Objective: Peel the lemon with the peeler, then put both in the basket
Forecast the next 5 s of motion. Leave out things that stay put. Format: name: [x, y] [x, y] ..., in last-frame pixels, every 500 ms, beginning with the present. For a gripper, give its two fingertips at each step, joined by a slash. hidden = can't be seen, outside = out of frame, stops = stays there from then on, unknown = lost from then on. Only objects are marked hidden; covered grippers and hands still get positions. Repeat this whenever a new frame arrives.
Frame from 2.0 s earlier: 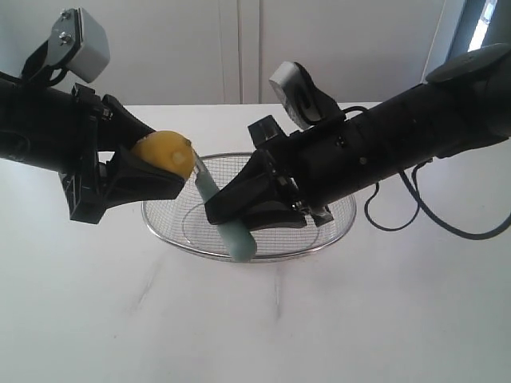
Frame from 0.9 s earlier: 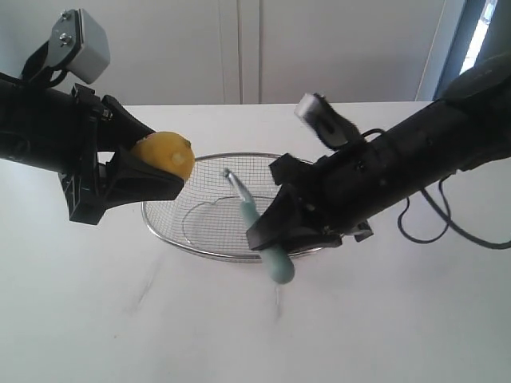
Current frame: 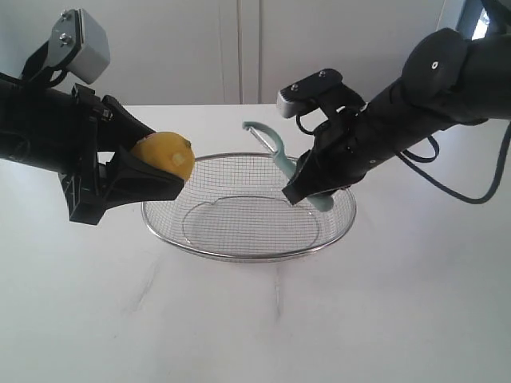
yellow lemon: [163, 160] [163, 160] [163, 160] [163, 161] [164, 162] [164, 162] [164, 162] [164, 162] [169, 115] [203, 144] [211, 187]
teal peeler: [287, 166] [288, 184] [289, 197] [288, 206] [288, 213] [287, 217] stops
robot's left gripper: [166, 152]/[182, 190] [166, 152]/[182, 190] [167, 153]/[182, 191] [167, 153]/[183, 192] [167, 154]/[183, 192] [167, 154]/[183, 192] [167, 154]/[183, 192] [167, 155]/[183, 193] [160, 109]/[191, 125] [216, 124]/[251, 138] [202, 197]/[235, 210]
robot's right gripper: [290, 194]/[303, 184] [292, 207]/[304, 198] [292, 227]/[304, 218] [292, 227]/[304, 218] [291, 233]/[304, 225] [287, 234]/[306, 222] [289, 160]/[309, 146] [344, 138]/[345, 138] [373, 138]/[373, 138] [460, 123]/[460, 123] [470, 124]/[470, 124]

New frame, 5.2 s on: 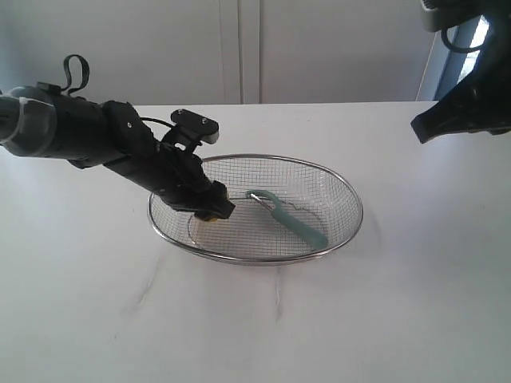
robot's left gripper: [202, 199]/[235, 213] [201, 207]/[237, 218] [197, 175]/[245, 189] [171, 160]/[185, 169] [6, 132]/[9, 134] outside outside outside outside outside outside
robot's right gripper: [471, 123]/[471, 123] [471, 124]/[471, 124] [471, 124]/[471, 124] [471, 124]/[471, 124] [471, 124]/[471, 124] [466, 118]/[466, 118] stops

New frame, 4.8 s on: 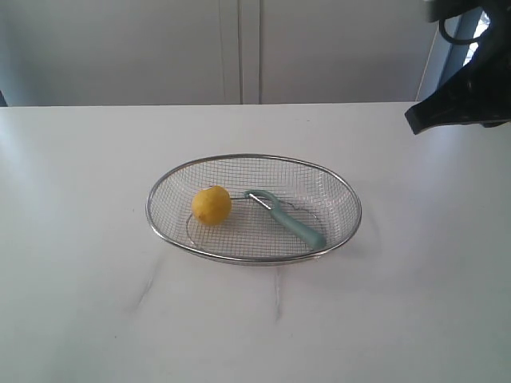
robot's right gripper: [464, 115]/[465, 115] [464, 115]/[464, 115] [464, 115]/[464, 115] [493, 81]/[493, 81] outside outside outside outside outside outside outside

